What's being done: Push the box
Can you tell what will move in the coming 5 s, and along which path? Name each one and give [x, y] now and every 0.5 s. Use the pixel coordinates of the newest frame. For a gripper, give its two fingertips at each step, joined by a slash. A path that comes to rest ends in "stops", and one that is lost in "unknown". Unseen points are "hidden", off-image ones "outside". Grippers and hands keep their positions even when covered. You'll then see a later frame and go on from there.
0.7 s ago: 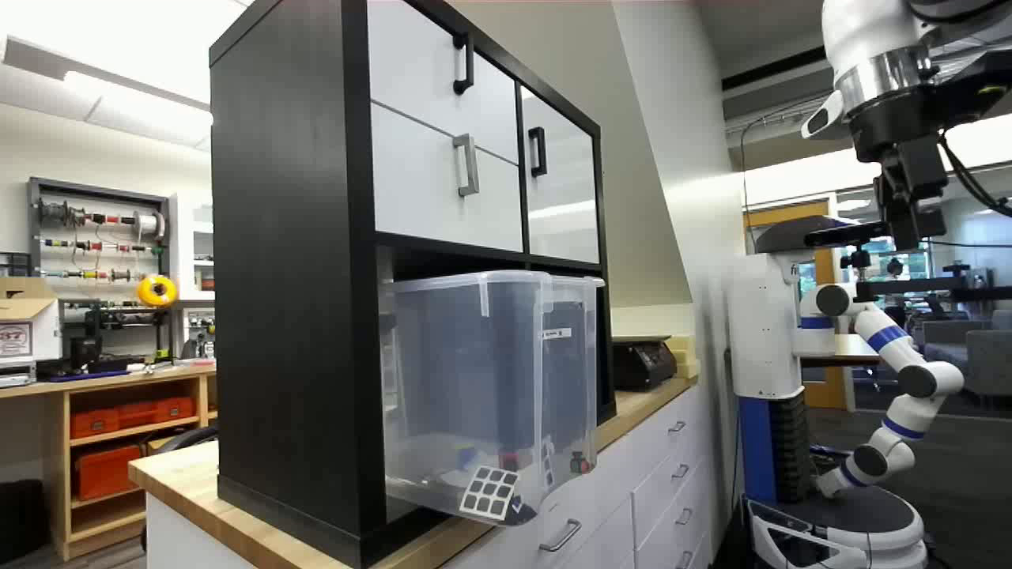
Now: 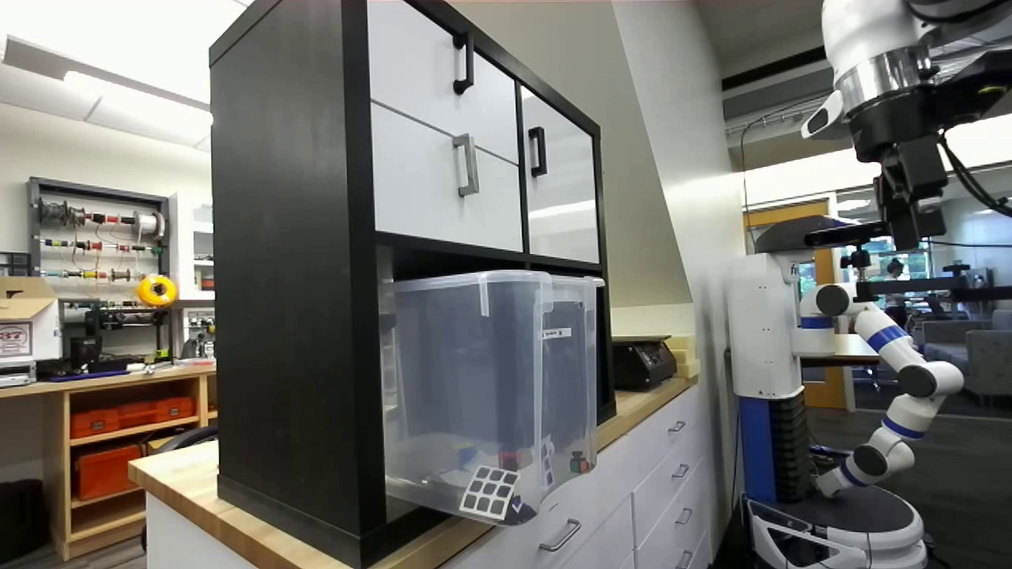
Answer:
black robot gripper: [908, 248]/[895, 242] [910, 264]/[893, 262] [912, 280]/[890, 281] [846, 308]/[832, 309] [805, 316]/[798, 316] [766, 322]/[765, 321] [728, 332]/[734, 329] [693, 351]/[706, 347] [654, 367]/[673, 361] [609, 379]/[633, 372] [567, 386]/[596, 378]

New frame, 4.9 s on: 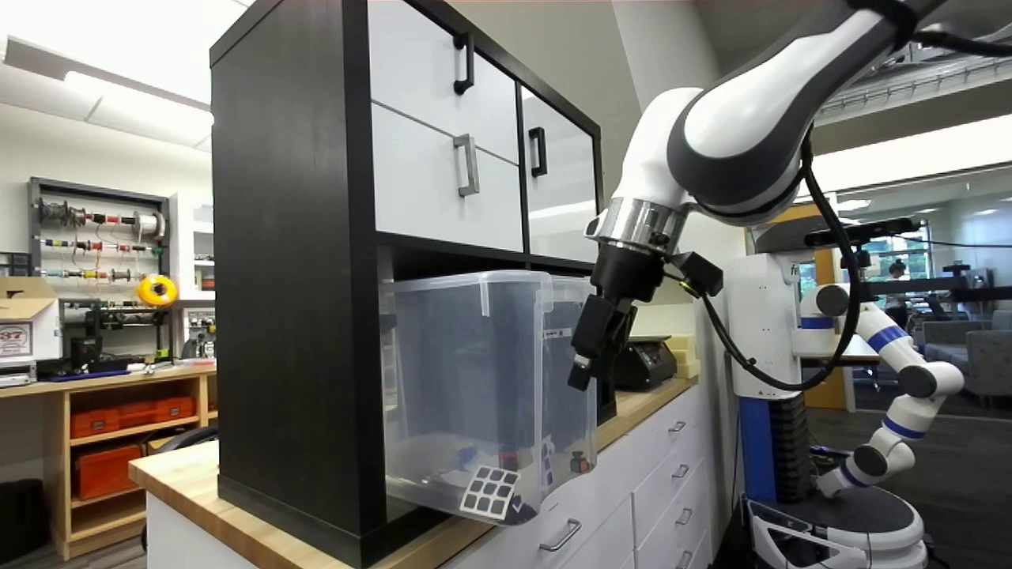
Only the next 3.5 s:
clear plastic storage box: [484, 392] [473, 391] [462, 391] [451, 390] [435, 389] [427, 387] stops
black robot gripper: [576, 387]/[604, 379] [544, 383]/[574, 376] [512, 380]/[544, 373] [480, 376]/[514, 370] [454, 376]/[490, 370] [446, 378]/[481, 370] [468, 381]/[501, 374] [543, 355]/[568, 355]

